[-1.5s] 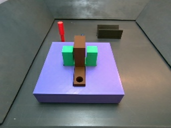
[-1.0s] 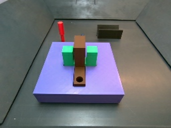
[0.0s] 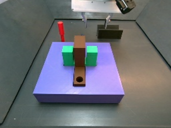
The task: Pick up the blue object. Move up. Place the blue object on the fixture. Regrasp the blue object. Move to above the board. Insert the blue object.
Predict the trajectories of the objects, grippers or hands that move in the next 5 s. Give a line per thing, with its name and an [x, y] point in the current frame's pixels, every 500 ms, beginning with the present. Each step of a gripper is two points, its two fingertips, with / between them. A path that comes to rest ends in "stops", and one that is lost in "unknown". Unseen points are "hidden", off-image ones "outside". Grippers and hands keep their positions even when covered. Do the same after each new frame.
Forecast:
gripper: [105, 27]/[86, 27] [105, 34]/[86, 33] [102, 36]/[84, 36] [95, 40]/[76, 40] [95, 41]/[76, 40] [94, 43]/[76, 43] [93, 45]/[75, 44] [92, 46]/[74, 45] [91, 47]/[73, 46] [87, 47]/[76, 47] [86, 47]/[78, 47]

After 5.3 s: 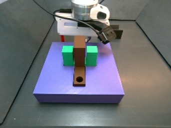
blue peg: hidden hidden [83, 32] [89, 28] [96, 22] [102, 16] [107, 14] [108, 19] [109, 23] [109, 24] [110, 26]
gripper: [86, 48]/[79, 47] [86, 46]/[79, 46] [87, 40]/[79, 40] [91, 35]/[83, 34] [101, 25]/[92, 25] [107, 16]/[98, 16] [112, 13]/[104, 13] [115, 16]/[107, 17] [113, 22]/[105, 22] [113, 24]/[105, 24] [114, 25]/[107, 25]

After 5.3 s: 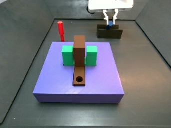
gripper: [115, 25]/[107, 25] [118, 25]/[103, 26] [121, 21]/[103, 22] [123, 11]/[105, 12] [123, 7]/[105, 7] [125, 1]/[107, 3] [127, 1]/[108, 3] [120, 11]/[102, 11] [115, 14]/[97, 14] [117, 17]/[99, 18] [116, 23]/[99, 26]

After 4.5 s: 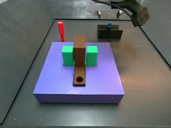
blue peg: [109, 28] [109, 28] [109, 28] [109, 28] [109, 28] [109, 28] [109, 28] [109, 28] [110, 28] [110, 0] hidden
gripper: [117, 17]/[99, 18] [116, 23]/[99, 26] [118, 23]/[101, 26] [116, 26]/[100, 28] [116, 26]/[100, 28] [113, 26]/[105, 27] [112, 27]/[105, 28] [112, 27]/[105, 28] [112, 27]/[105, 28] outside outside

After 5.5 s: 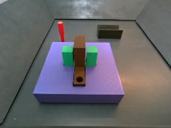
blue peg: hidden hidden hidden hidden [78, 0] [79, 16] [80, 32] [80, 45] [81, 46] [82, 44] [81, 54]
gripper: outside outside outside outside outside outside [92, 16]/[70, 14] [90, 45]/[72, 42] [90, 44]/[71, 41] [91, 39]/[73, 36] [89, 54]/[73, 51]

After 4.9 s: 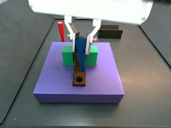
blue peg: [81, 54] [78, 57] [80, 55] [83, 53] [83, 50] [84, 49] [84, 54] [84, 58] [85, 56] [84, 54] [82, 59]
gripper: [89, 53]/[73, 50] [86, 57]/[71, 53] [88, 56]/[72, 55] [91, 50]/[74, 50] [92, 46]/[74, 48] [93, 44]/[75, 47] [92, 47]/[75, 51] [92, 52]/[76, 58] [92, 49]/[78, 55] [92, 47]/[78, 53] [89, 53]/[75, 59]

